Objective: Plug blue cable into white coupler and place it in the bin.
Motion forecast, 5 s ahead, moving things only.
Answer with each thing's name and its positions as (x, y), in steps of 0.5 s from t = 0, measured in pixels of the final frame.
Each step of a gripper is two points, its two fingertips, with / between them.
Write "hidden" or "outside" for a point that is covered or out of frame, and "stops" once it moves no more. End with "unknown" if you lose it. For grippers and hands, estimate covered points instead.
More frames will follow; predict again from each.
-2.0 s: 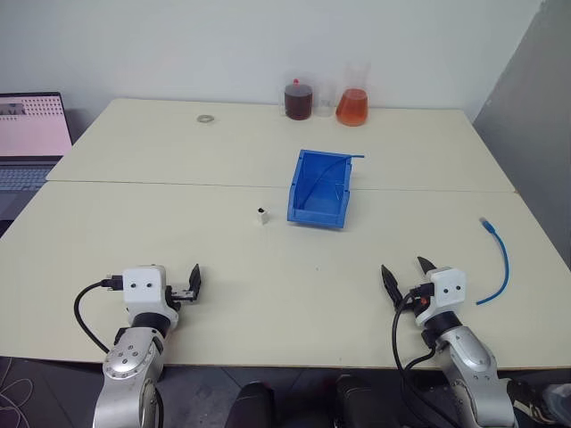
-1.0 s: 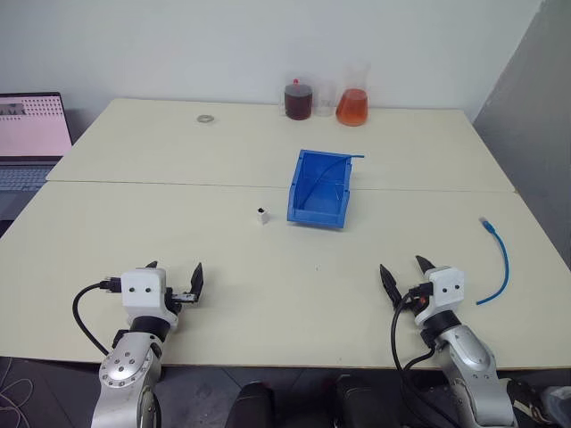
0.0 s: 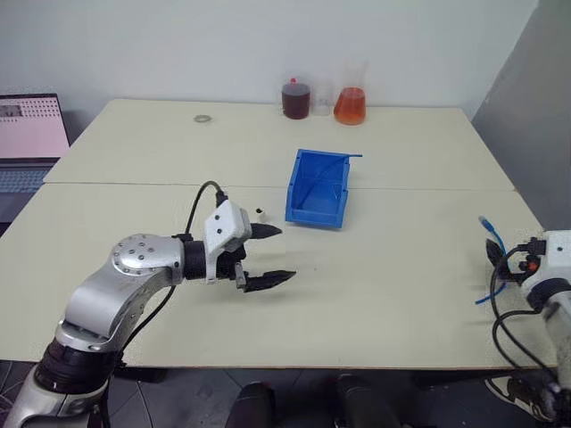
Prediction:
blue ethernet cable: (497, 260) (497, 260) (497, 260) (489, 259) (439, 266) (375, 278) (310, 290) stops
left gripper: (283, 231)/(296, 272) (293, 232)/(306, 273) (294, 229)/(309, 268) (295, 228)/(310, 267) (271, 239)/(287, 276) (242, 253)/(258, 289) (213, 267)/(229, 301) (230, 267)/(242, 302) (246, 269)/(255, 301) (253, 284)/(256, 300) (252, 289)/(254, 295)
right gripper: (486, 238)/(533, 239) (477, 248)/(500, 245) (490, 246)/(493, 243) (483, 240)/(485, 236) (425, 246)/(427, 241) (355, 262)/(357, 257) (285, 278)/(286, 272) (294, 287)/(296, 260) (301, 295)/(302, 254) (301, 290)/(305, 247) (310, 301)/(314, 256)

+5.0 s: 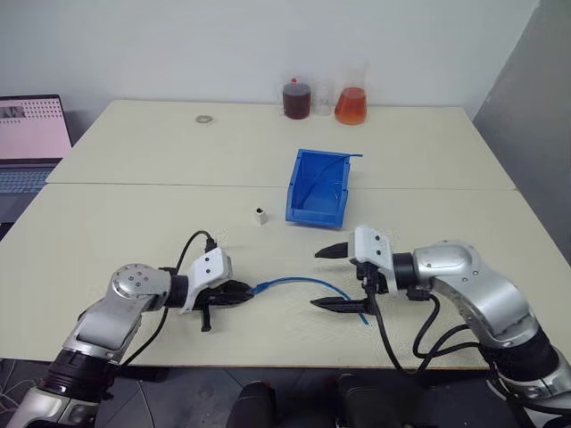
blue ethernet cable: (311, 293) (348, 243) (365, 255) (371, 250) (376, 251) (371, 251) (371, 252) (373, 251) (383, 245) stops
left gripper: (252, 289)/(254, 295) (280, 259)/(282, 265) (283, 268)/(284, 276) (286, 274)/(288, 281) (289, 271)/(290, 279) (288, 277)/(288, 285) (289, 278)/(289, 287) (283, 274)/(286, 286) (253, 250)/(269, 277) (236, 222)/(258, 246) (241, 213)/(262, 232)
right gripper: (310, 301)/(314, 256) (313, 321)/(319, 276) (297, 300)/(306, 263) (283, 287)/(292, 251) (285, 284)/(288, 266) (287, 282)/(289, 272) (288, 284)/(290, 274) (290, 281)/(292, 272) (300, 271)/(302, 262) (302, 266)/(304, 258) (302, 265)/(304, 257)

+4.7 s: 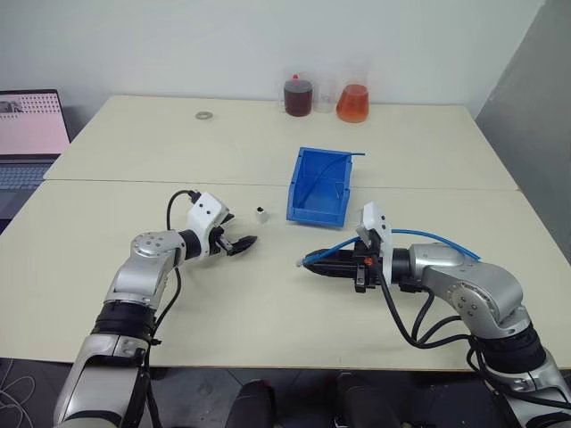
blue ethernet cable: (386, 244) (386, 244) (385, 243) (385, 244) (384, 246) (387, 251) (393, 258) (362, 256) (342, 257) (335, 257) (331, 255)
white cable coupler: (262, 216) (262, 216) (262, 216) (260, 214) (254, 220) (255, 251) (260, 293) (263, 302) (266, 299) stops
left gripper: (235, 216)/(258, 236) (245, 212)/(265, 229) (256, 208)/(272, 222) (263, 213)/(269, 218) (260, 222)/(265, 226) (261, 254)/(265, 260) (265, 297)/(268, 306) (266, 306)/(269, 315) (270, 303)/(272, 311) stops
right gripper: (302, 266)/(304, 258) (302, 264)/(304, 256) (301, 263)/(303, 255) (301, 264)/(303, 255) (299, 267)/(302, 258) (302, 274)/(304, 265) (308, 283)/(310, 274) (287, 289)/(289, 280) (274, 291)/(277, 282) (271, 293)/(274, 284) (270, 294)/(273, 285)

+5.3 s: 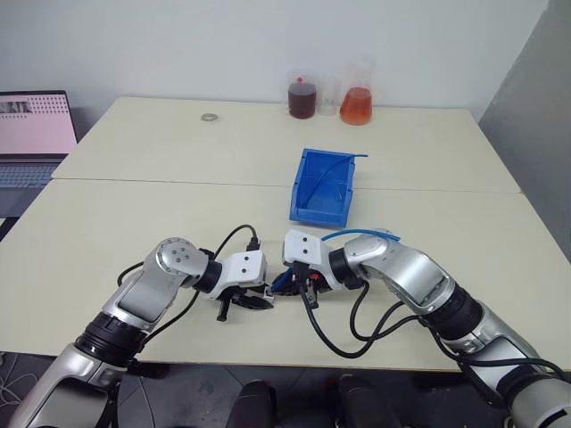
blue ethernet cable: (329, 253) (325, 251) (317, 253) (312, 254) (307, 257) (305, 260) (305, 261) (316, 259) (317, 253) stops
right gripper: (269, 292)/(272, 284) (269, 292)/(271, 284) (266, 292)/(269, 285) (264, 293)/(266, 286) (261, 296)/(264, 289) (258, 299)/(261, 291) (257, 302)/(260, 291) (260, 312)/(261, 285) (262, 304)/(267, 276) (259, 293)/(264, 273) (258, 284)/(261, 277)

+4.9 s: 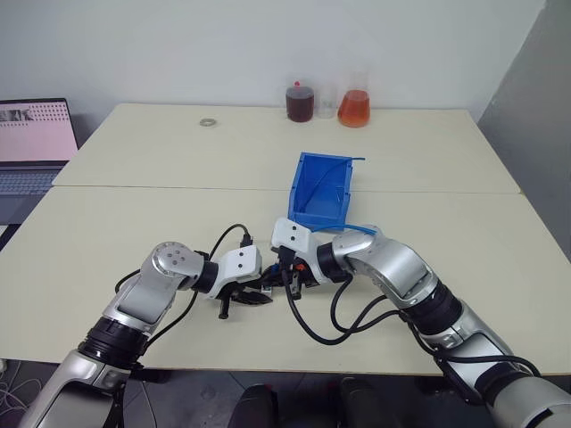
blue ethernet cable: (315, 249) (313, 251) (310, 252) (307, 256) (307, 257) (306, 258) (310, 255) (310, 255) (311, 252) (309, 248) (309, 248)
right gripper: (259, 284)/(261, 277) (255, 284)/(258, 277) (252, 285)/(255, 278) (250, 287)/(252, 280) (248, 288)/(250, 281) (245, 289)/(248, 281) (244, 291)/(250, 282) (258, 306)/(262, 290) (261, 307)/(266, 284) (265, 297)/(274, 264) (254, 292)/(266, 262)

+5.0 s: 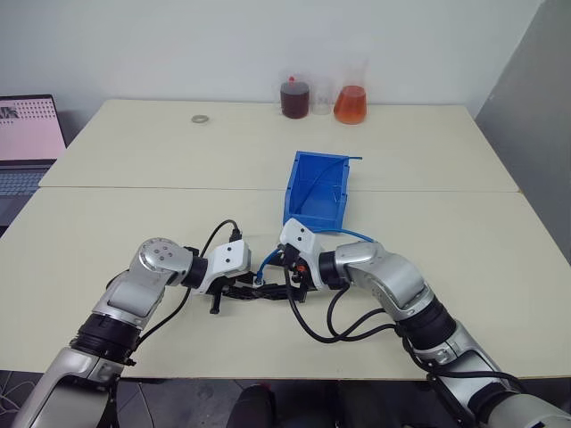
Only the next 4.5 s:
blue ethernet cable: (309, 248) (309, 249) (306, 249) (300, 251) (296, 254) (293, 259) (289, 262) (286, 268) (290, 267) (294, 261)
white cable coupler: (257, 286) (257, 286) (257, 288) (258, 289) (256, 292) (256, 297) stops
left gripper: (262, 288)/(266, 295) (262, 289)/(266, 296) (261, 291)/(265, 298) (262, 291)/(266, 298) (261, 294)/(264, 301) (260, 299)/(262, 306) (258, 300)/(261, 308) (256, 304)/(259, 311) (257, 304)/(260, 311) (258, 280)/(264, 307)
right gripper: (254, 292)/(266, 262) (254, 283)/(260, 270) (252, 284)/(256, 276) (252, 285)/(255, 277) (250, 287)/(253, 280) (249, 292)/(252, 285) (247, 294)/(250, 287) (245, 299)/(248, 292) (245, 297)/(248, 290) (248, 295)/(251, 286)

